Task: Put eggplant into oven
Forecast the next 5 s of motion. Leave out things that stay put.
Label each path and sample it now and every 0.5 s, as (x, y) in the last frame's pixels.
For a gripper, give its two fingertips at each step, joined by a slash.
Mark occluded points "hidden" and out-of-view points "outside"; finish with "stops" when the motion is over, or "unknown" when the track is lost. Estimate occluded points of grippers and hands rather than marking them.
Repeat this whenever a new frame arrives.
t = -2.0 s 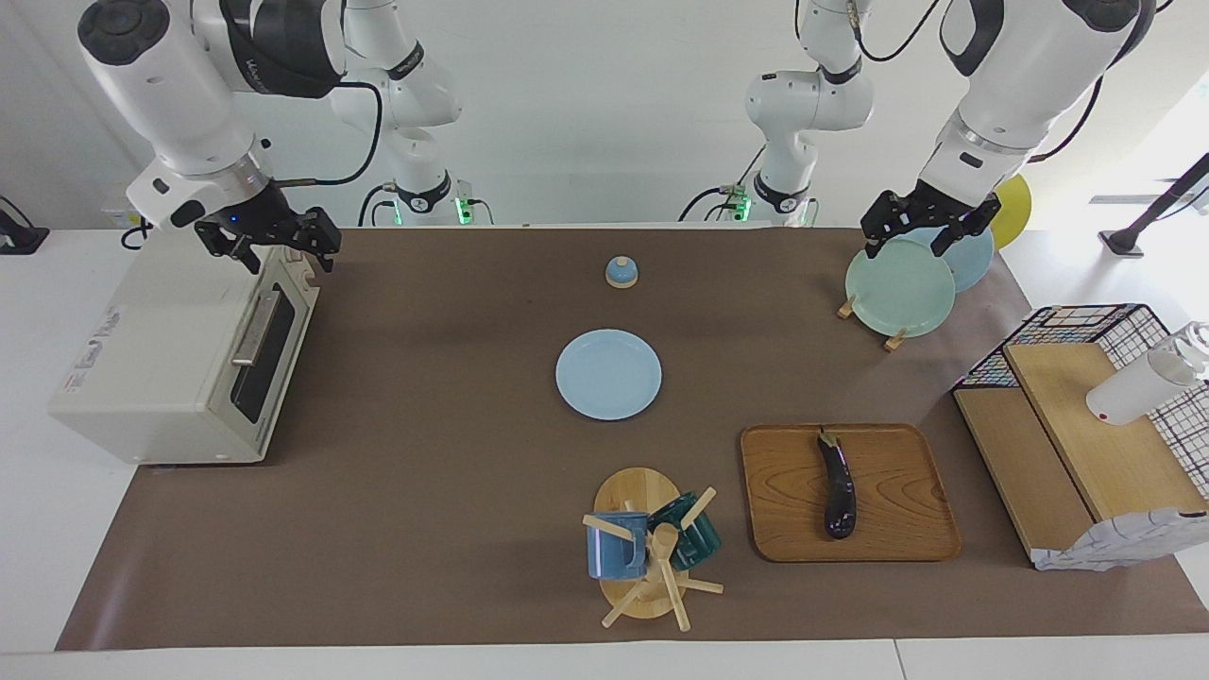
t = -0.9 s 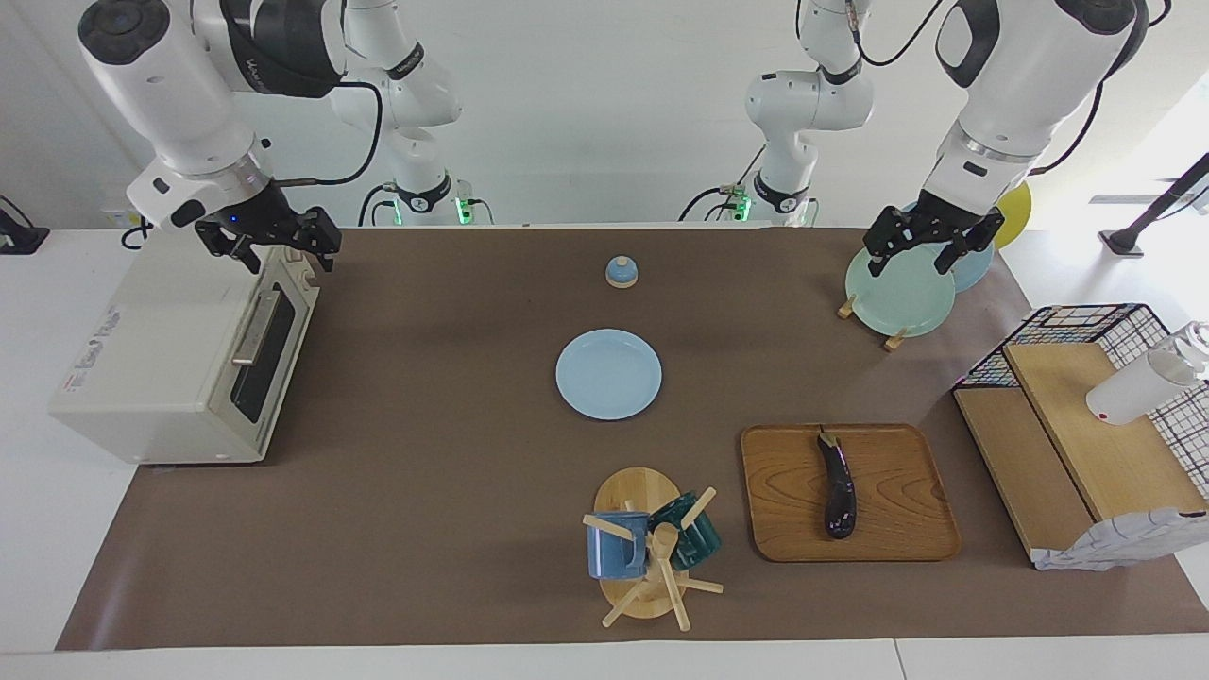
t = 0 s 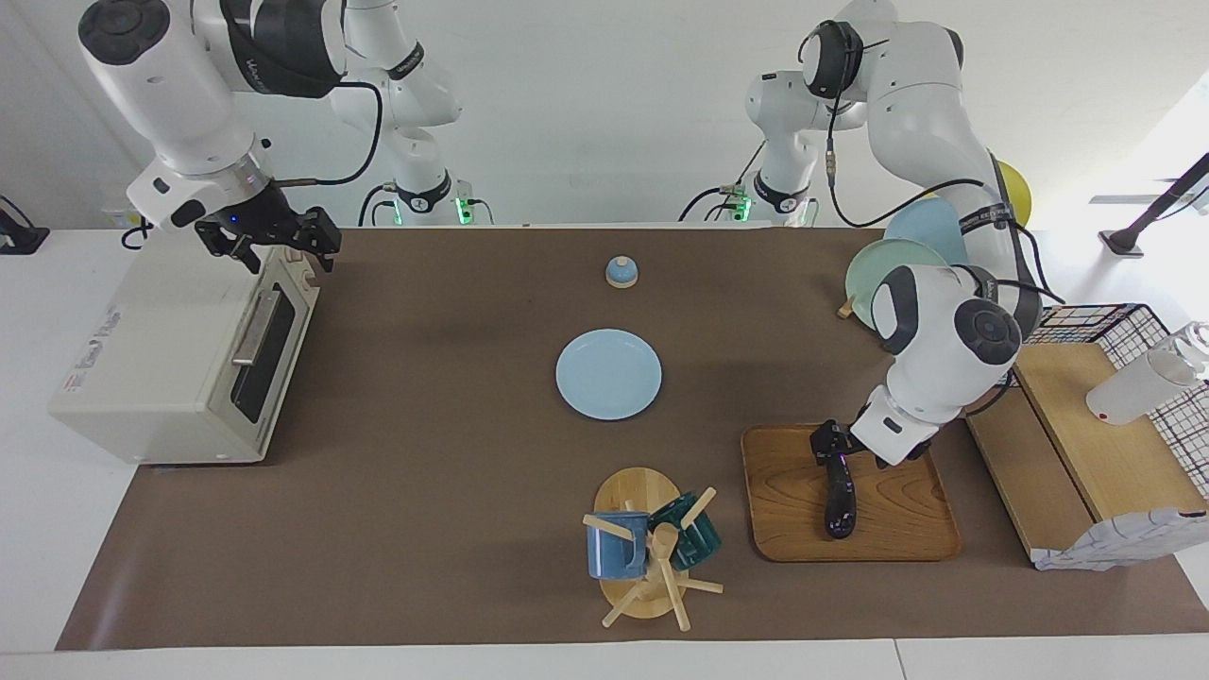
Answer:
dark purple eggplant: (837, 485) (837, 485) (836, 486) (833, 486) (829, 465) (763, 389) (673, 371) (607, 359) (611, 361) (625, 359) (623, 360)
oven door with glass window: (272, 357) (272, 357) (272, 357) (272, 357) (272, 357) (272, 357) (272, 357) (273, 357) (283, 358) (318, 373) (324, 377)
robot's left gripper: (825, 463)/(881, 465) (822, 488)/(879, 493) (806, 487)/(861, 495) (821, 492)/(849, 497) (827, 473)/(849, 476) (725, 364)/(746, 365) (613, 354)/(633, 355) (596, 369)/(614, 369) (596, 368)/(621, 369) (690, 352)/(743, 352) (838, 315)/(898, 316)
robot's right gripper: (258, 268)/(326, 267) (258, 268)/(326, 267) (255, 282)/(308, 282) (298, 296)/(300, 296) (276, 319)/(277, 319) (266, 321)/(266, 321) (258, 322)/(258, 322) (263, 326)/(263, 326) (307, 339)/(308, 339) (363, 375)/(363, 375) (380, 388)/(381, 388)

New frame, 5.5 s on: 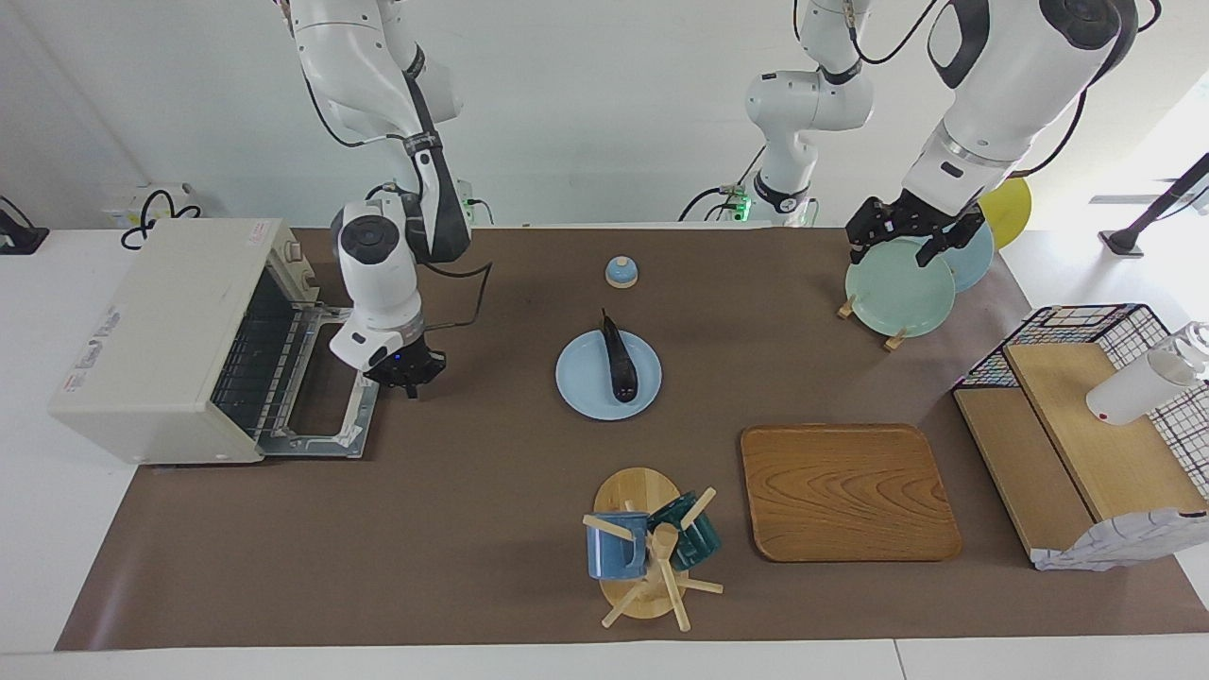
dark purple eggplant: (622, 361) (622, 361) (622, 361) (624, 361) (620, 361) (611, 361) (555, 364) (393, 365) (304, 351) (258, 350) (255, 351)
light blue plate: (608, 374) (608, 374) (608, 374) (608, 374) (606, 373) (601, 370) (541, 375) (400, 360) (318, 346) (271, 348) (265, 349)
robot's right gripper: (413, 394)/(414, 394) (501, 371)/(528, 367) (622, 353)/(674, 347) (644, 368)/(676, 364) (643, 364)/(667, 360) (648, 362)/(650, 361) (604, 358)/(605, 358) (451, 357)/(452, 357) (366, 333)/(368, 333) (324, 337)/(326, 337) (320, 341)/(322, 341)

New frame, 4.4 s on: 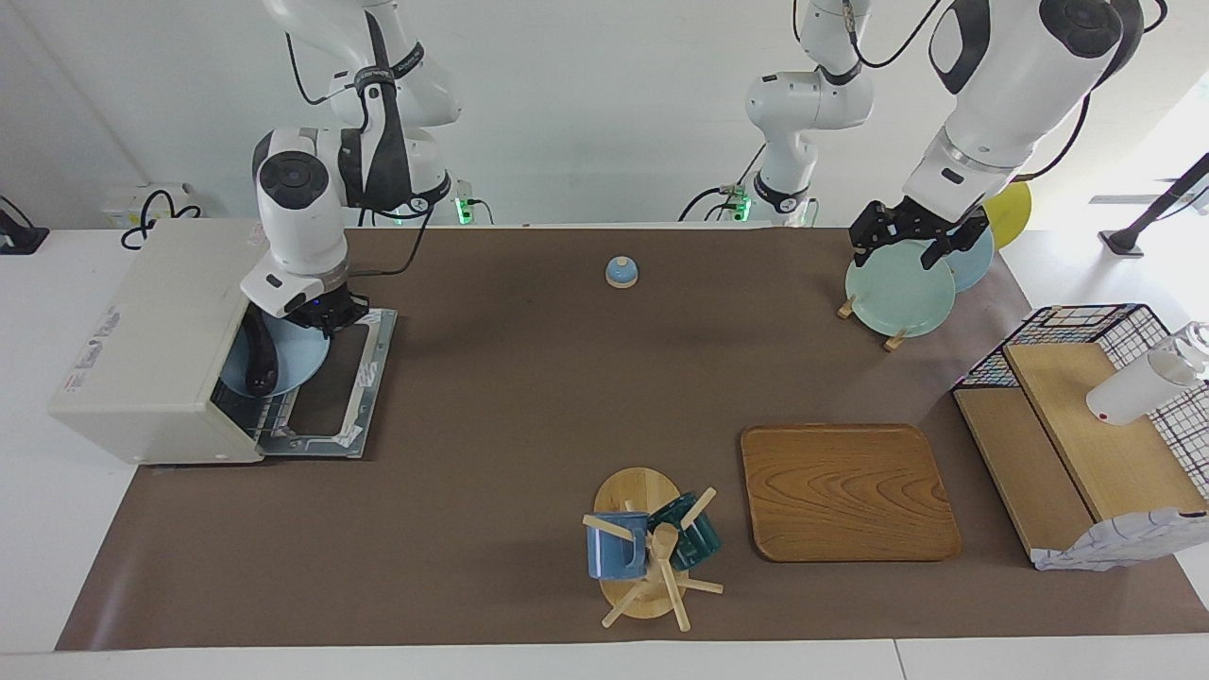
light blue plate: (272, 348) (265, 349) (265, 349) (269, 349) (272, 349) (272, 349) (272, 349) (268, 348) (250, 346) (224, 348) (223, 348)
oven door with glass window: (331, 382) (331, 382) (331, 382) (331, 382) (331, 382) (331, 382) (331, 382) (327, 379) (308, 368) (273, 357) (272, 357)
robot's right gripper: (327, 336)/(328, 336) (320, 341)/(322, 341) (320, 341)/(323, 341) (316, 339)/(334, 338) (389, 361)/(389, 360) (404, 384)/(404, 384) (386, 386)/(387, 386) (383, 385)/(384, 385) (348, 364)/(349, 364) (266, 335)/(267, 335) (264, 303)/(269, 302)

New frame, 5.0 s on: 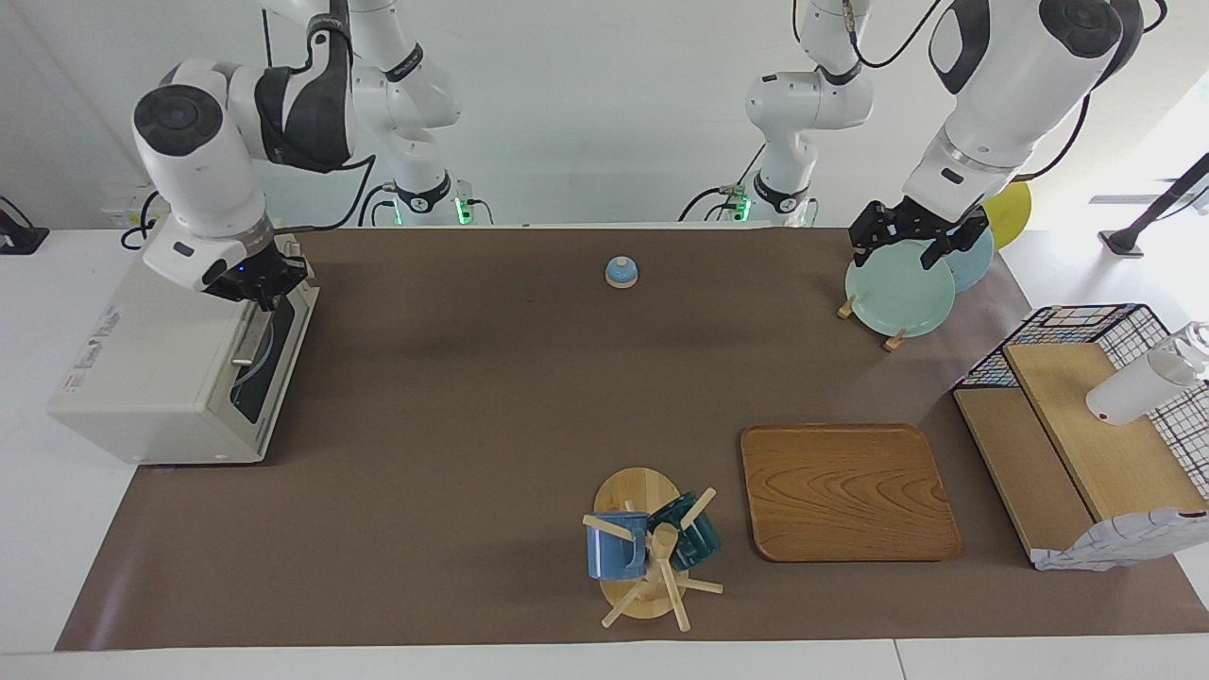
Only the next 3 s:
robot's right gripper: (264, 304)/(269, 304) (272, 286)/(298, 282) (255, 281)/(322, 274) (249, 280)/(317, 274) (235, 276)/(304, 271) (243, 276)/(311, 271) (254, 278)/(321, 270)

